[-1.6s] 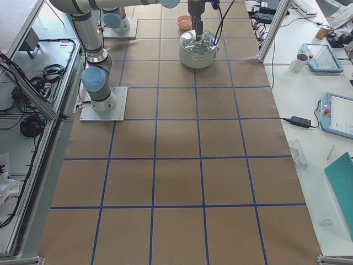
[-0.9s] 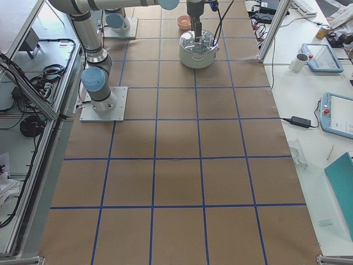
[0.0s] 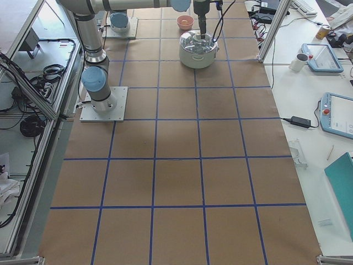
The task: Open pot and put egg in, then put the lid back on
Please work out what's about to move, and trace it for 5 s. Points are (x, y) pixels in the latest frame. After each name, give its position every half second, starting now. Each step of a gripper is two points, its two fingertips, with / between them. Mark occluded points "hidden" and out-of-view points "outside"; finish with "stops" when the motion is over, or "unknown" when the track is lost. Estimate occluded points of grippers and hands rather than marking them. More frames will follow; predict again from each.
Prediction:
glass pot lid: (199, 42) (199, 42) (199, 42) (199, 42) (199, 42) (199, 41) (200, 38) (199, 39) (197, 45) (194, 51) (194, 54)
robot's left gripper: (184, 6)/(184, 11) (185, 14)/(185, 20) (186, 16)/(186, 22) (187, 17)/(187, 23) (185, 18)/(186, 25) (183, 20)/(185, 26) (183, 22)/(184, 27) (183, 23)/(183, 27) (185, 19)/(186, 23) (190, 10)/(191, 13) (198, 16)/(199, 19)
robot's right gripper: (202, 29)/(203, 39) (205, 27)/(205, 37) (203, 28)/(202, 37) (201, 31)/(199, 40) (201, 33)/(199, 41) (200, 36)/(199, 40) (202, 31)/(201, 36) (204, 30)/(204, 35) (202, 35)/(202, 41) (197, 42)/(198, 47) (196, 45)/(197, 51)

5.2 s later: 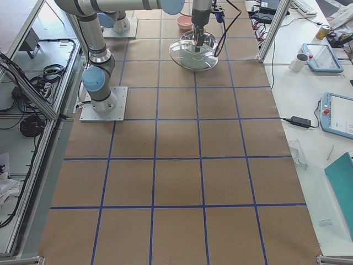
glass pot lid: (194, 55) (194, 55) (194, 55) (196, 51) (199, 46) (203, 40) (203, 39) (202, 38) (201, 38) stops
robot's left gripper: (201, 30)/(201, 34) (199, 47)/(199, 51) (199, 47)/(198, 52) (194, 29)/(193, 36) (180, 1)/(180, 8) outside outside stops
robot's right gripper: (196, 46)/(198, 51) (196, 46)/(198, 52) (196, 46)/(198, 51) (196, 45)/(198, 51) (198, 41)/(199, 47) (204, 33)/(204, 38) (206, 28)/(205, 34) (204, 30)/(202, 35) (203, 32)/(201, 36) stops

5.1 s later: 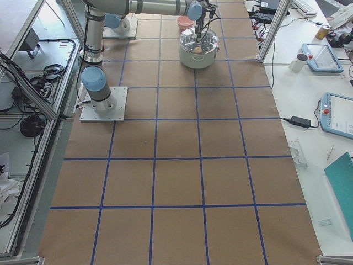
robot's right gripper: (201, 33)/(199, 38) (202, 30)/(199, 39) (205, 28)/(204, 37) (196, 27)/(197, 37) (190, 29)/(191, 40) (190, 30)/(192, 40) (191, 29)/(193, 40) (191, 31)/(193, 42) stops

